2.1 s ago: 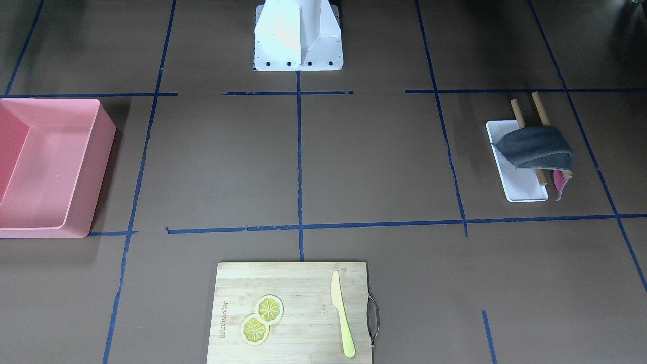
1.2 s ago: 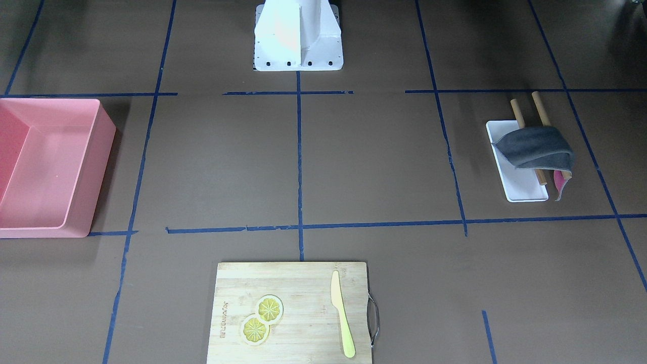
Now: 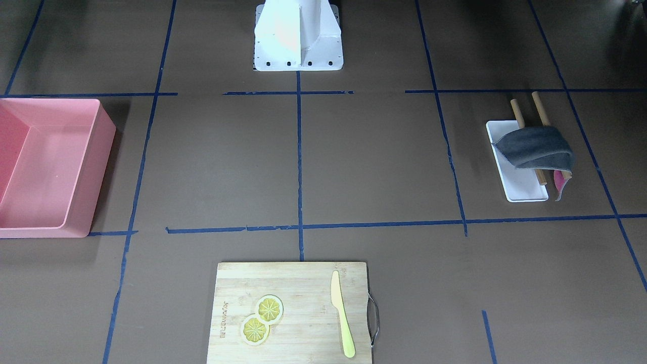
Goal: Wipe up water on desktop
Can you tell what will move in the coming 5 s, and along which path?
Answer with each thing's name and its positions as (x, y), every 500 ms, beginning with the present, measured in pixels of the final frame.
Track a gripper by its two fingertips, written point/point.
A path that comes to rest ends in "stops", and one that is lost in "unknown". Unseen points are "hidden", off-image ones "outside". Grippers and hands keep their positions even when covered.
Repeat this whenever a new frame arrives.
grey and pink cloth: (537, 151) (537, 151) (537, 151) (537, 151) (539, 151) (542, 151) (544, 152) (486, 141) (421, 128) (369, 115) (337, 101)
robot's left gripper: outside (634, 148)/(600, 143) (587, 150)/(554, 146) (572, 148)/(543, 145) (557, 148)/(552, 148) (557, 145)/(554, 145) (558, 145)/(556, 145) (541, 148)/(539, 149) (463, 130)/(462, 131) (382, 98)/(380, 100) (354, 86)/(353, 88)
robot's right gripper: outside outside outside outside outside outside outside outside (81, 146)/(48, 181) (174, 125)/(154, 164) (234, 94)/(218, 134)

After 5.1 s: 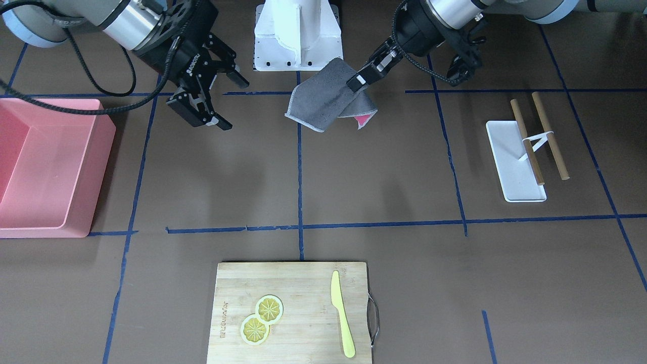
grey and pink cloth: (329, 97) (312, 93) (298, 88) (293, 81) (288, 77) (285, 86) (282, 94) (273, 107) (251, 125) (229, 144) (211, 160)
robot's left gripper: (351, 86)/(350, 88) (337, 83)/(336, 85) (316, 76)/(315, 78) (304, 66)/(303, 68) (303, 66)/(302, 68) (303, 67)/(301, 70) (308, 61)/(298, 72) (332, 65)/(310, 82) (399, 107)/(373, 115) (494, 134)/(462, 132) (609, 133)/(570, 126)
robot's right gripper: (245, 89)/(229, 128) (275, 76)/(261, 111) (281, 73)/(267, 108) (281, 75)/(269, 108) (282, 86)/(274, 105) (280, 97)/(279, 99) (278, 99)/(277, 100) (265, 110)/(264, 111) (231, 137)/(230, 138) (203, 151)/(201, 152) (192, 150)/(190, 150)

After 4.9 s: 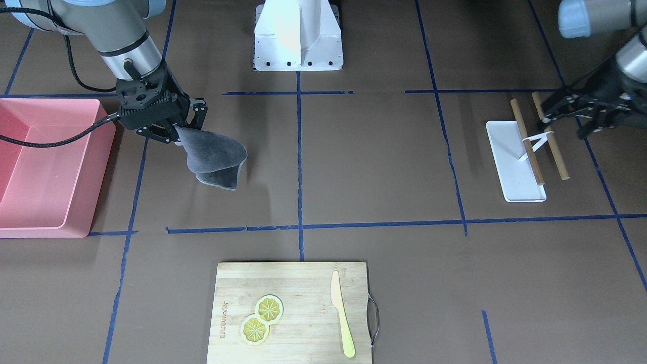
grey and pink cloth: (213, 158) (205, 164) (197, 171) (189, 178) (221, 174) (254, 169) (257, 168) (223, 170) (190, 172) (244, 174) (215, 172)
robot's left gripper: (573, 137)/(536, 130) outside/(632, 116) outside outside outside stops
robot's right gripper: (195, 151)/(193, 152) (187, 148)/(186, 148) (174, 157)/(173, 157) (165, 164)/(164, 164) (231, 164)/(230, 164) (274, 153)/(273, 153) (224, 157)/(222, 157) (151, 154)/(149, 154) (169, 157)/(168, 157) (238, 161)/(236, 161) (241, 161)/(240, 161)

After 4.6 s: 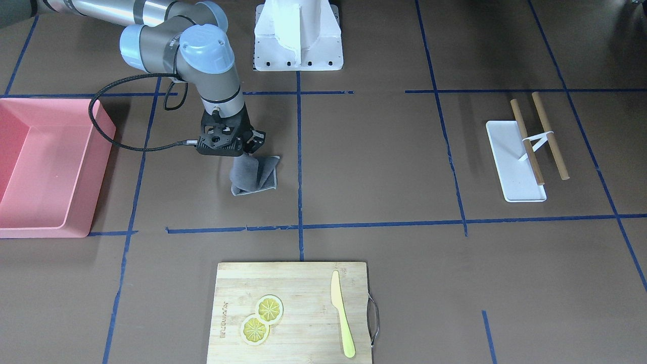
grey and pink cloth: (253, 174) (209, 172) (164, 169) (118, 167) (70, 164) (23, 161) (20, 173) (34, 191) stops
robot's right gripper: (243, 161)/(242, 160) (236, 159)/(235, 159) (162, 145)/(160, 145) (27, 145)/(25, 145) outside outside outside outside outside outside outside

